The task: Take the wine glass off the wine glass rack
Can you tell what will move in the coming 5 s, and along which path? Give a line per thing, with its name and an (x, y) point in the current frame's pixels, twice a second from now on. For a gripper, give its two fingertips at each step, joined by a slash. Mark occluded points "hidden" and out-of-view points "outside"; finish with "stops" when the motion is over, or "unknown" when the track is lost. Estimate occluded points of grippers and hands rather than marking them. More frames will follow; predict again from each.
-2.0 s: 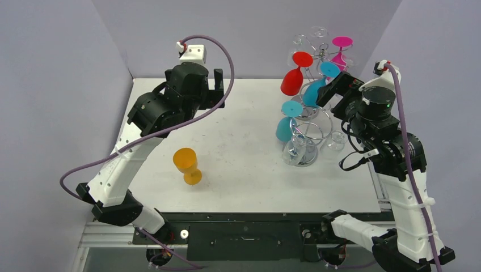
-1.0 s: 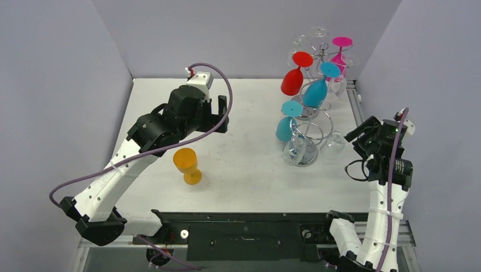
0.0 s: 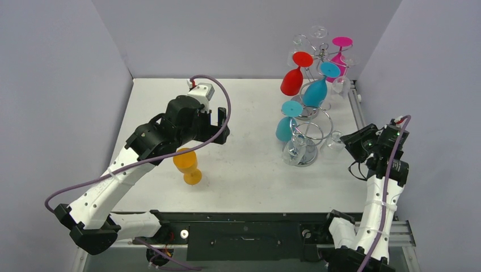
clear wine glass: (334, 143) (334, 143) (334, 145) (336, 146) (341, 150) (344, 151) (348, 154) (355, 150) (367, 121) (356, 79) (302, 62)
robot's left gripper: (205, 126)/(228, 131) (204, 126)/(228, 131) (204, 126)/(227, 131) (203, 127)/(226, 131) (202, 126)/(225, 130) (202, 126)/(225, 129) (202, 125)/(225, 129) (204, 126)/(227, 131) (210, 119)/(233, 122) (222, 100)/(245, 101) (238, 90)/(250, 83)
robot's right gripper: (342, 139)/(345, 144) (341, 136)/(342, 138) (341, 138)/(342, 139) (343, 137)/(343, 138) (347, 140)/(347, 140) (349, 139)/(349, 140) (351, 142)/(351, 142) (361, 142)/(361, 142) (378, 111)/(378, 111) (371, 66)/(371, 67) (317, 48)/(317, 48)

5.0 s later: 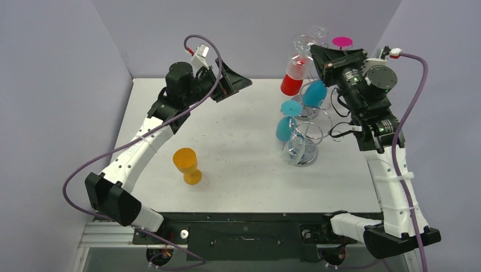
clear wine glass: (298, 62) (266, 56) (249, 53) (238, 53) (227, 58) (223, 63) (191, 70) (156, 108) (156, 129) stops
robot's left gripper: (239, 89)/(251, 82) (238, 73)/(236, 66) (232, 68)/(223, 62) (230, 67)/(219, 62) (221, 63)/(218, 62) (219, 63)/(217, 62) (192, 65)/(193, 64) (162, 107)/(163, 107) (162, 127)/(163, 126) (161, 130)/(162, 130) (152, 127)/(164, 122)
robot's right gripper: (313, 47)/(313, 48) (274, 45)/(274, 45) (265, 42)/(264, 42) (253, 42)/(253, 42) (245, 46)/(245, 46) (255, 50)/(249, 64) (288, 63)/(294, 80) (288, 84)/(304, 97) (294, 98)/(313, 108) (301, 104)/(320, 114) (299, 104)/(318, 113)

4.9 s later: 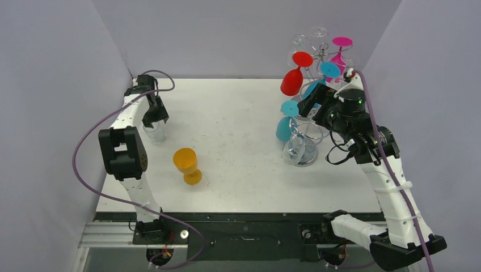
robot's left gripper: (154, 127)/(163, 123) (141, 119)/(160, 112) (156, 107)/(177, 99) (206, 115)/(225, 110) (259, 146)/(271, 138) (283, 147)/(289, 140) (294, 148)/(297, 144) (297, 145)/(298, 144) stops
robot's right gripper: (300, 104)/(319, 114) (297, 104)/(316, 114) (298, 105)/(317, 114) (310, 124)/(323, 132) (311, 136)/(323, 143) (324, 130)/(337, 139) (331, 127)/(344, 137) stops

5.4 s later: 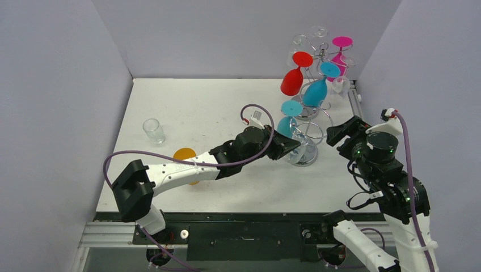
clear wine glass: (297, 148) (296, 149) (295, 151) (289, 155) (280, 158) (272, 152) (269, 144) (264, 131) (260, 109) (255, 83) (249, 76)
robot's left gripper: (299, 144)/(299, 144) (297, 144)/(297, 144) (296, 147)/(296, 147) (290, 151)/(290, 151) (282, 154)/(282, 154) (273, 150)/(273, 150) (268, 144)/(268, 144) (265, 135)/(266, 132) (249, 111)/(251, 101) (229, 98)/(230, 89) (237, 86)/(231, 78)
robot's right gripper: (329, 128)/(342, 138) (323, 130)/(337, 138) (318, 131)/(332, 139) (302, 135)/(312, 141) (287, 143)/(293, 148) (277, 140)/(279, 143) (273, 139)/(273, 140) (269, 132)/(269, 132) (268, 100)/(268, 100) (268, 73)/(268, 73) (264, 68)/(264, 68)

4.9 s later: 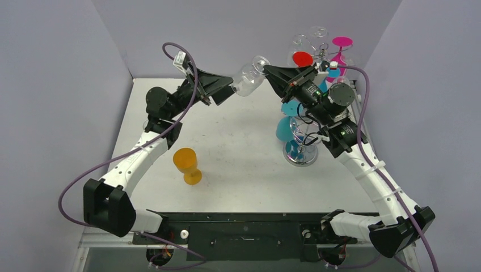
clear wine glass: (250, 77) (245, 75) (244, 76) (228, 74) (179, 83) (167, 105) (170, 108) (173, 112) stops
robot's left gripper: (236, 88)/(232, 79) (237, 79)/(229, 75) (233, 76)/(233, 76) (222, 72)/(222, 72) (181, 80)/(181, 80) (173, 104)/(174, 103) (178, 105)/(179, 105) (180, 109)/(181, 109) (178, 110)/(181, 109) (171, 100)/(179, 99) (169, 87)/(190, 83)
robot's right gripper: (264, 68)/(264, 68) (264, 65)/(264, 65) (266, 65)/(264, 66) (278, 69)/(273, 84) (275, 88)/(281, 101) (280, 100)/(290, 109) (279, 104)/(291, 113) (279, 105)/(292, 114) (278, 105)/(291, 114) (276, 105)/(289, 113) (301, 77)/(315, 89)

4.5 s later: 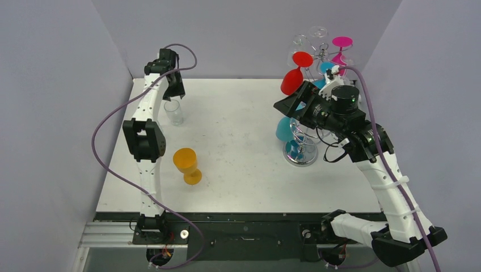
robot's left gripper: (171, 100)/(179, 99) (169, 87)/(189, 84) (207, 102)/(228, 99) (239, 112)/(256, 106) (249, 110)/(264, 104) (272, 107)/(281, 104) (286, 105)/(290, 104) (287, 107)/(287, 107) (285, 106)/(285, 106) (284, 99)/(284, 99) (279, 99)/(279, 99)
robot's right gripper: (276, 105)/(289, 113) (300, 78)/(313, 90) (323, 78)/(335, 92) (336, 80)/(344, 92) (329, 87)/(335, 98) (329, 88)/(336, 99) (328, 91)/(335, 102) (328, 91)/(335, 102) (328, 91)/(335, 102) (326, 93)/(333, 104) (319, 102)/(326, 111)

